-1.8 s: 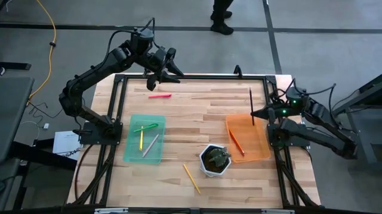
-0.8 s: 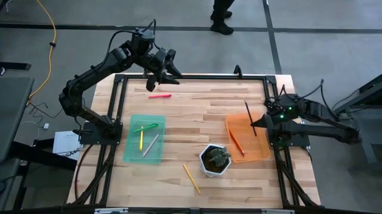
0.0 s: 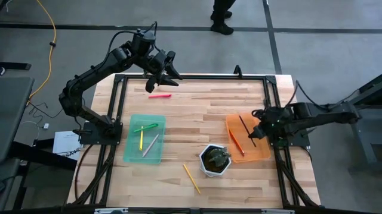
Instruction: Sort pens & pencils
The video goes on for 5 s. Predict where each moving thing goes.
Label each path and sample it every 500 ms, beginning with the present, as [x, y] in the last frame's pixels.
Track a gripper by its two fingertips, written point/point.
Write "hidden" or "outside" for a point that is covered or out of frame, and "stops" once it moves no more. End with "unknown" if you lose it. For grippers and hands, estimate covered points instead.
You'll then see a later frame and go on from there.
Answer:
dark pencil: [248, 131] [248, 136] [245, 136] [245, 138] stops
robot's left gripper: [182, 80]/[178, 85] [181, 81]/[178, 86] [181, 81]/[178, 86] [181, 82]/[177, 87] [181, 81]/[178, 87] [178, 74]/[175, 80] [164, 59]/[164, 64] [160, 67]/[159, 73] [158, 73]/[158, 78] [153, 80]/[154, 85] [158, 91]/[158, 95]
robot's right gripper: [249, 137]/[249, 137] [250, 141]/[250, 141] [247, 141]/[247, 141] [245, 140]/[247, 139] [244, 139]/[247, 138] [240, 137]/[243, 136] [231, 127]/[233, 126] [228, 105]/[229, 105] [224, 97]/[226, 96] [219, 98]/[220, 97] [218, 100]/[220, 99]

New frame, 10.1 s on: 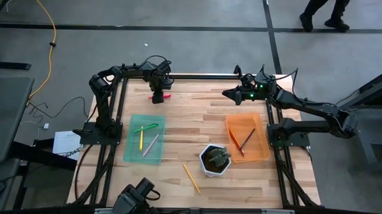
pink pen: [160, 96] [160, 96] [161, 94] [162, 91] [160, 94] [153, 105] [149, 117] [146, 128] stops
robot's left gripper: [160, 95]/[161, 97] [160, 95]/[160, 98] [161, 96]/[161, 97] [164, 92]/[164, 93] [163, 90]/[163, 91] [156, 101]/[156, 102] [150, 117]/[150, 118] [147, 128]/[148, 129] [147, 129]/[148, 133] [155, 118]/[156, 123] [166, 120]/[165, 124]
robot's right gripper: [222, 93]/[223, 92] [222, 93]/[223, 92] [222, 94]/[223, 92] [222, 94]/[223, 92] [222, 94]/[223, 93] [222, 94]/[223, 93] [222, 95]/[223, 94] [222, 96]/[222, 95] [222, 98]/[222, 97] [229, 89]/[228, 87] [248, 87]/[245, 84]

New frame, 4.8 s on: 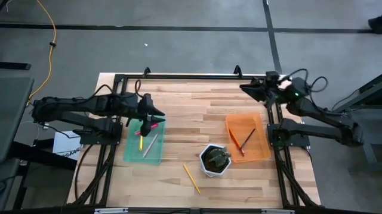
robot's left gripper: [165, 116]/[165, 120] [164, 125]/[161, 130] [158, 121]/[155, 126] [154, 116]/[151, 122] [155, 117]/[153, 123] [150, 123]/[146, 129] [139, 120]/[136, 125] [139, 122]/[136, 127] [140, 123]/[137, 129] [141, 125]/[138, 131] [156, 145]/[153, 150]
robot's right gripper: [241, 88]/[239, 86] [252, 101]/[247, 98] [253, 127]/[248, 123] [266, 158]/[259, 154] [265, 184]/[259, 180] [244, 201]/[238, 195] [225, 204]/[223, 198] [214, 197]/[215, 192] [211, 194]/[213, 189] [212, 195]/[213, 190] [222, 186]/[223, 180]

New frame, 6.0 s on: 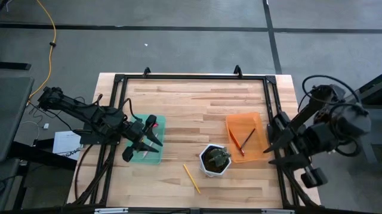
robot's left gripper: [162, 147]/[159, 152] [165, 146]/[163, 151] [168, 147]/[166, 152] [170, 146]/[168, 151] [170, 146]/[167, 151] [174, 153]/[172, 158] [175, 163]/[173, 167] [179, 167]/[177, 172] [179, 173]/[176, 177] [181, 172]/[179, 176] [182, 169]/[180, 174]
robot's right gripper: [271, 160]/[266, 152] [291, 137]/[286, 129] [294, 111]/[290, 104] [311, 95]/[306, 88] [289, 112]/[285, 107] [266, 108]/[264, 105] [264, 108]/[262, 105] stops

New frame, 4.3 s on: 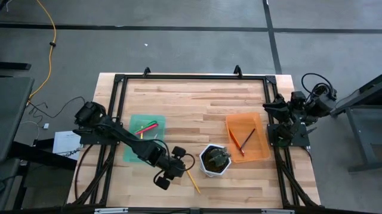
robot's left gripper: [182, 172]/[179, 176] [182, 170]/[180, 174] [182, 168]/[181, 173] [187, 164]/[185, 168] [187, 167]/[185, 172] [186, 169]/[184, 174] [190, 169]/[188, 173] [187, 168]/[185, 172] stops

